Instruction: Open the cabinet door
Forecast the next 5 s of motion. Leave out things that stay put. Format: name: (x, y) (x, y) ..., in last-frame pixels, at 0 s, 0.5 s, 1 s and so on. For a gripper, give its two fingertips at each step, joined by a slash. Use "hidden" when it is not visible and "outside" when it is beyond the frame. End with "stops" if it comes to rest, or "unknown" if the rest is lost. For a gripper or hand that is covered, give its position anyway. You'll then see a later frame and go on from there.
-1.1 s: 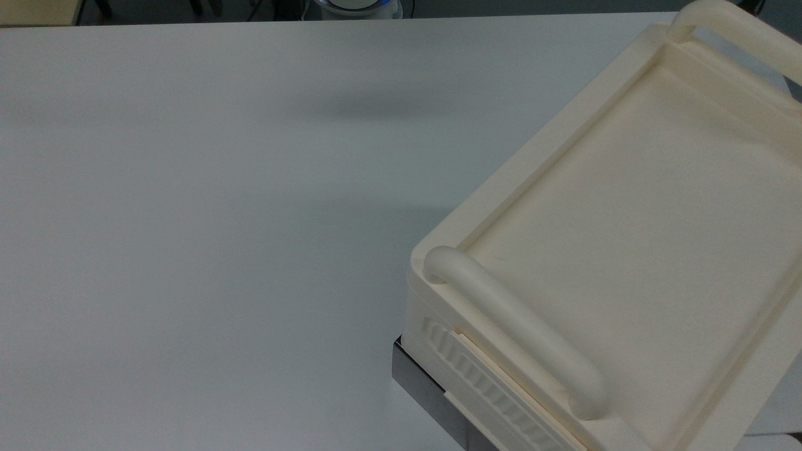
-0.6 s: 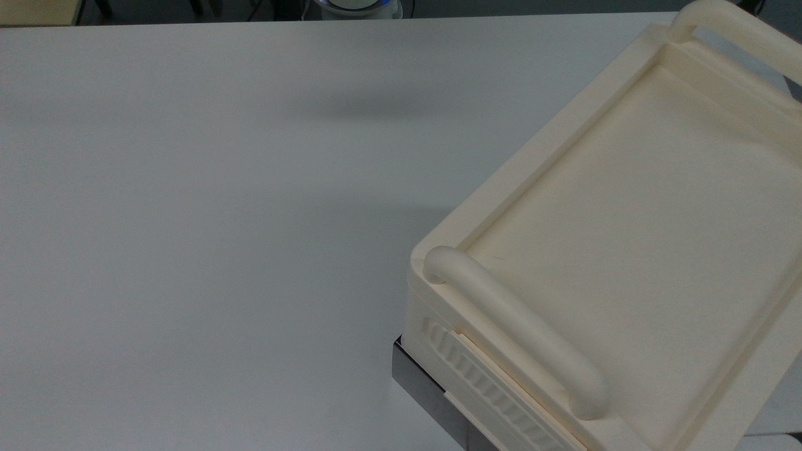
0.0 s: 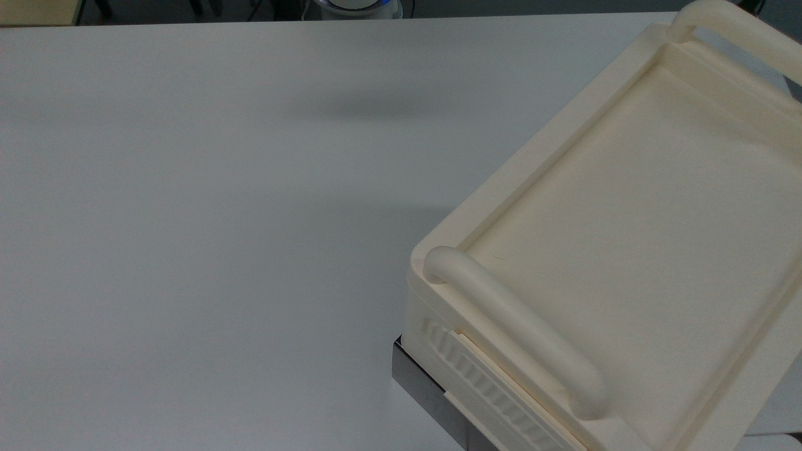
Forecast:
gripper: (226, 13)/(300, 11) (228, 18)/(302, 11) (271, 38)/(343, 16) (372, 31)/outside (483, 55)/(507, 40) (528, 71)/(548, 57) (560, 91)/(579, 76) (565, 102)/(585, 87) (580, 109)/(599, 94) (578, 114)/(595, 102) (583, 112)/(592, 105)

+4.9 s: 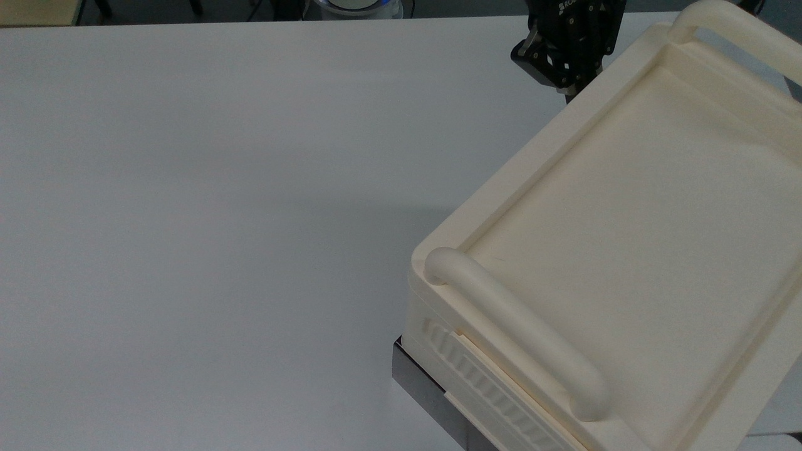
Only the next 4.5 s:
cream cabinet door with copper handle: hidden hidden (518, 150) (462, 150) (391, 163) (355, 177) (339, 187) (331, 192) stops
gripper: (583, 112)/(592, 106) (581, 111)/(590, 104) (542, 91)/(552, 84) (461, 76)/(472, 70) (299, 95)/(352, 79) (156, 86)/(236, 78) (91, 63)/(170, 63) (108, 17)/(185, 15) outside outside

